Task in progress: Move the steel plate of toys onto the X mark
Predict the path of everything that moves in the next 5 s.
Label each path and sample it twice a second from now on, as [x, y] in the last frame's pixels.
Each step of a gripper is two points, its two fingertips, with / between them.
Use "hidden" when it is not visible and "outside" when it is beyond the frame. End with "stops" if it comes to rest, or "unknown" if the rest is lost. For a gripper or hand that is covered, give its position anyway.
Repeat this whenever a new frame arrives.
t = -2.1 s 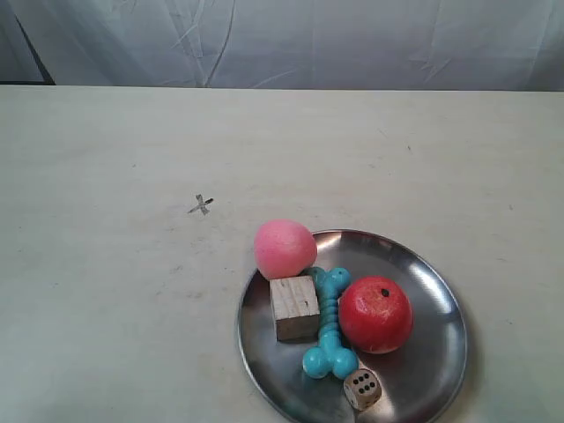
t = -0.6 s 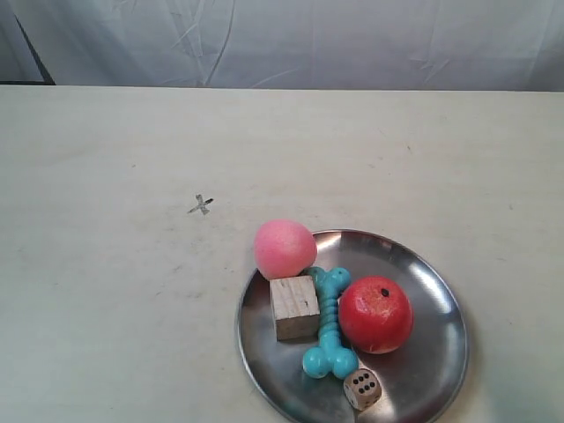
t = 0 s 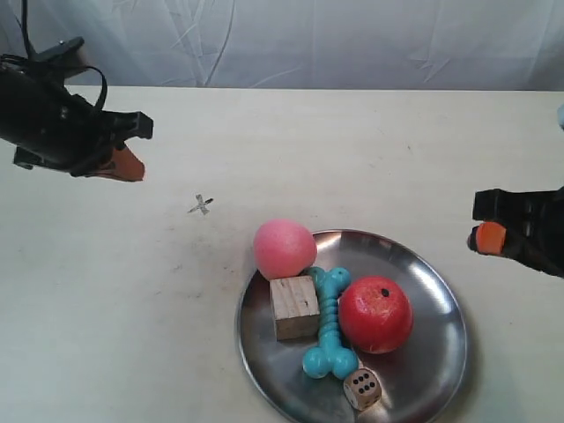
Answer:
steel plate of toys: [352, 329] [352, 329] [352, 329] [352, 329] [352, 329] [352, 329] [352, 329] [352, 329] [352, 329] [343, 325] [342, 323]
robot's left gripper: [139, 171]/[139, 171] [210, 227]/[211, 227] [209, 252]/[214, 248] [217, 287]/[237, 275] [221, 308]/[243, 298] [240, 320]/[261, 309] [247, 323]/[269, 313] [248, 322]/[270, 312] [248, 321]/[270, 311] [248, 318]/[270, 307] [258, 314]/[262, 312]
robot's right gripper: [477, 241]/[477, 241] [504, 273]/[504, 273] [495, 310]/[495, 310] [481, 303]/[515, 326] [483, 302]/[514, 323] [474, 308]/[506, 327] [476, 315]/[507, 337] [478, 312]/[509, 336] [458, 324]/[487, 349] [423, 335]/[450, 358] [436, 348]/[440, 352]

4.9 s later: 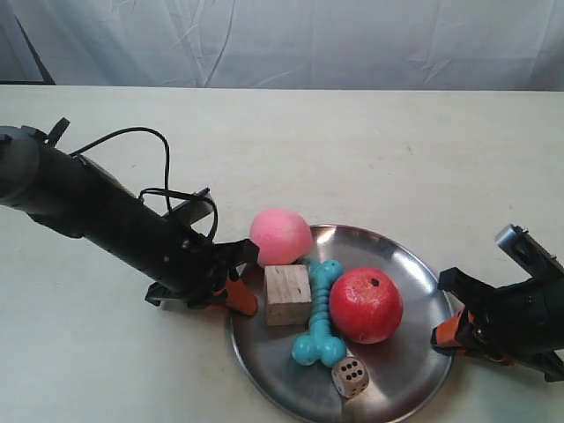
steel plate of toys: [343, 323] [337, 322] [320, 279] [297, 226] [246, 178] [202, 184] [191, 209] [191, 221] stops
robot's left gripper: [258, 314]/[262, 313] [254, 312]/[259, 310] [234, 282]/[238, 279] [217, 231]/[222, 228] [160, 172]/[164, 169] [118, 185]/[125, 182] [104, 219]/[112, 217] [107, 227]/[114, 225] [100, 229]/[113, 226] [79, 229]/[104, 224] [72, 153]/[74, 153]
robot's right gripper: [435, 347]/[440, 351] [427, 338]/[432, 342] [409, 278]/[410, 279] [378, 227]/[380, 228] [328, 175]/[330, 176] [280, 195]/[282, 196] [271, 222]/[273, 222] [267, 221]/[280, 227] [264, 221]/[283, 231] [268, 222]/[287, 230] [297, 184]/[299, 185]

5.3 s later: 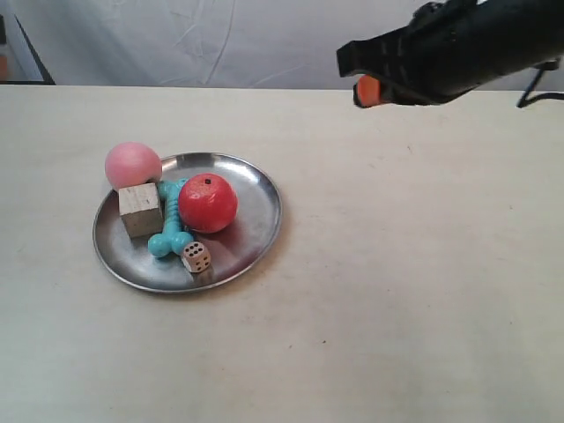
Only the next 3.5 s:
robot's right gripper: [358, 100]/[358, 100] [470, 23]/[470, 23] [531, 10]/[531, 10] outside outside stops

